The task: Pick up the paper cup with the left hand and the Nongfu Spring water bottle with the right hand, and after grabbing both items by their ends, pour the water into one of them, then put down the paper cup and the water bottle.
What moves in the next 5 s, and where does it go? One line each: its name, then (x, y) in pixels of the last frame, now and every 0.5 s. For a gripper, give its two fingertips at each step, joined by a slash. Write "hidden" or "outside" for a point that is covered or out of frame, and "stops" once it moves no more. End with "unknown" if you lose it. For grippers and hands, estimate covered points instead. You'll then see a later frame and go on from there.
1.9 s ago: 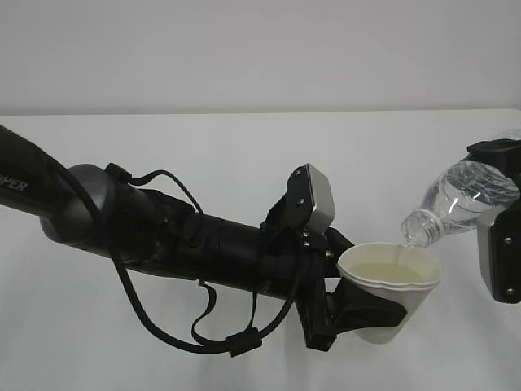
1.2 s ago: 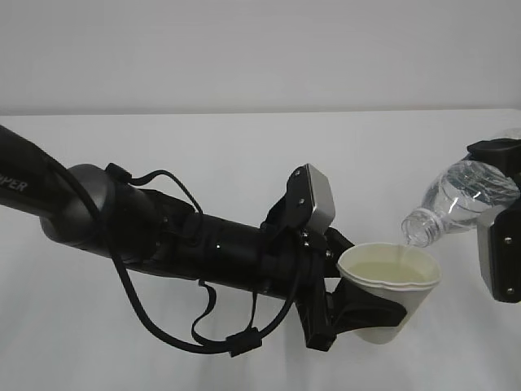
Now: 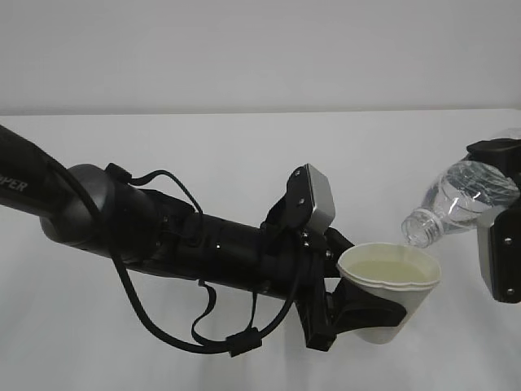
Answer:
white paper cup: (387, 290) (387, 288) (388, 284) (388, 279) (386, 271) (372, 260) (362, 255) (358, 251) stops
clear water bottle with green label: (484, 187) (485, 186) (487, 177) (489, 160) (498, 123) (519, 110) (509, 130) (493, 159) (477, 172) (453, 177) (447, 182)
robot's left gripper: (393, 280)/(406, 314) (392, 280)/(406, 314) (395, 276)/(408, 310) (394, 270)/(409, 302) (392, 262)/(408, 293) (379, 251)/(394, 281) (368, 245)/(382, 274) (365, 242)/(379, 271) (359, 241)/(372, 270) stops
robot's right gripper: (478, 183)/(473, 149) (477, 183)/(474, 149) (476, 184)/(476, 148) (478, 172)/(490, 135) (476, 141)/(503, 106) (485, 122)/outside (475, 133)/(514, 119) (457, 168)/(492, 159) (439, 194)/(471, 186) (421, 196)/(450, 190) (410, 202)/(438, 197)

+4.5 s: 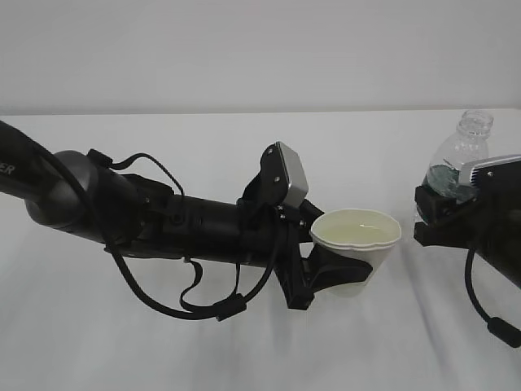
white paper cup: (354, 251) (354, 251) (354, 251) (354, 251) (354, 251) (354, 251) (343, 240) (314, 213) (267, 184) (218, 168) (171, 156)
clear water bottle with green label: (452, 177) (446, 182) (441, 188) (437, 192) (436, 196) stops
robot's left gripper: (358, 241)/(372, 270) (358, 241)/(371, 270) (358, 241)/(371, 270) (358, 241)/(371, 270) (358, 241)/(371, 270) (358, 241)/(371, 270) (356, 235)/(370, 263) (321, 209)/(336, 231) (278, 183)/(292, 201) (227, 164)/(241, 177) (177, 151)/(192, 161)
robot's right gripper: (420, 196)/(450, 190) (410, 203)/(438, 198) (406, 211)/(434, 207) (401, 211)/(438, 205) (401, 216)/(442, 209) (416, 222)/(459, 214) (445, 202)/(495, 193) (459, 206)/(509, 201) stops

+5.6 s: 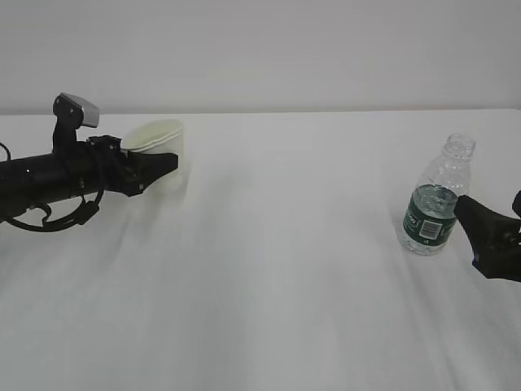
white paper cup: (157, 154) (157, 163) (155, 175) (147, 187) (142, 193) (143, 194) (143, 195) (145, 197) (147, 200) stops
robot's left gripper: (163, 149)/(178, 158) (164, 158)/(179, 166) (160, 169)/(176, 177) (147, 186)/(164, 194) (145, 189)/(163, 196) (145, 189)/(168, 200) (144, 188)/(170, 203) (144, 176)/(170, 192) (141, 187)/(167, 203) (135, 192)/(162, 209) (132, 207)/(159, 223)
robot's right gripper: (458, 206)/(508, 201) (458, 206)/(508, 201) (458, 206)/(508, 201) (458, 206)/(508, 201) (458, 206)/(508, 201) (454, 215)/(503, 210) (451, 218)/(500, 213) (451, 219)/(499, 213) stops

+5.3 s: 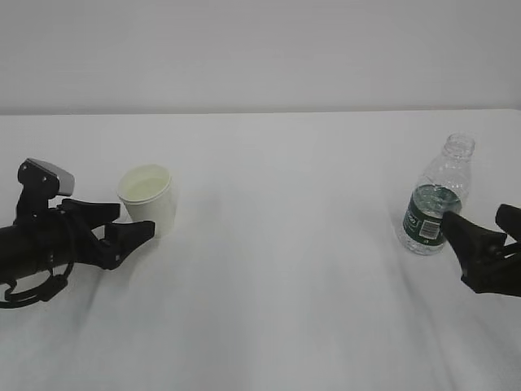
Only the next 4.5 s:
robot's left gripper: (126, 212)/(154, 227) (110, 199)/(140, 211) (85, 177)/(119, 186) (63, 157)/(99, 164) (43, 137)/(82, 142) (22, 125)/(63, 129) outside/(17, 81) outside outside outside
robot's right gripper: (444, 221)/(492, 214) (431, 227)/(477, 216) (434, 220)/(480, 213) (433, 193)/(477, 190) (434, 182)/(478, 182) (425, 142)/(468, 143) (441, 89)/(487, 90) (496, 50)/outside outside outside

